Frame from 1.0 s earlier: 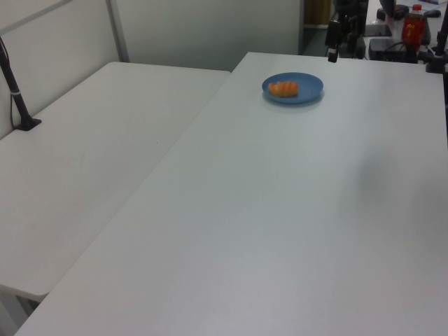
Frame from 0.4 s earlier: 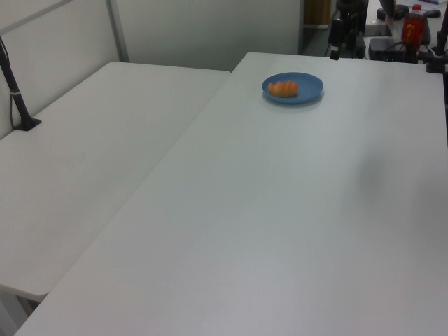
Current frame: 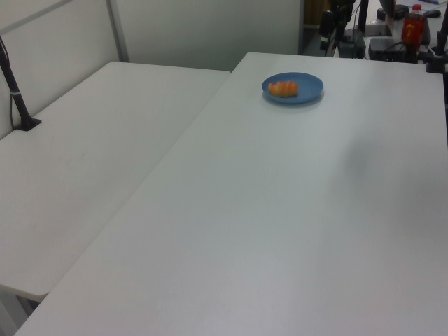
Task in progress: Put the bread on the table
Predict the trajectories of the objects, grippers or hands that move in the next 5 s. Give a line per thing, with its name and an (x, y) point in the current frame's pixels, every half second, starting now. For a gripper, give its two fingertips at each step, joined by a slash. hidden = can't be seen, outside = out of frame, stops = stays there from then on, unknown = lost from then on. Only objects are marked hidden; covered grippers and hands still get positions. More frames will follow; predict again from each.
orange-brown bread roll: (283, 89) (283, 89) (283, 89) (283, 89) (283, 89) (283, 85) (283, 69) (277, 53) (259, 69) (240, 127) (237, 197)
gripper: (337, 40)/(323, 50) (315, 41)/(303, 51) (296, 58)/(287, 70) (289, 72)/(280, 86) (287, 81)/(281, 93) (285, 87)/(284, 89) (285, 75)/(284, 77) (279, 49)/(278, 50) (262, 62)/(261, 63) (240, 125)/(239, 127) (238, 194)/(237, 196)

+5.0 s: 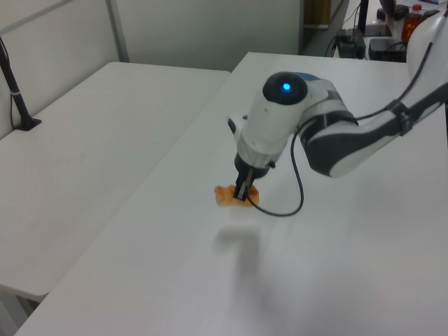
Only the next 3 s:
orange-brown bread roll: (237, 195) (238, 230) (242, 251) (248, 255) stops
gripper: (238, 191)/(237, 194) (240, 227)/(239, 230) (243, 248)/(241, 253) (252, 242)/(237, 266) (249, 228)/(227, 256) (264, 136)/(244, 156) (315, 66)/(304, 81)

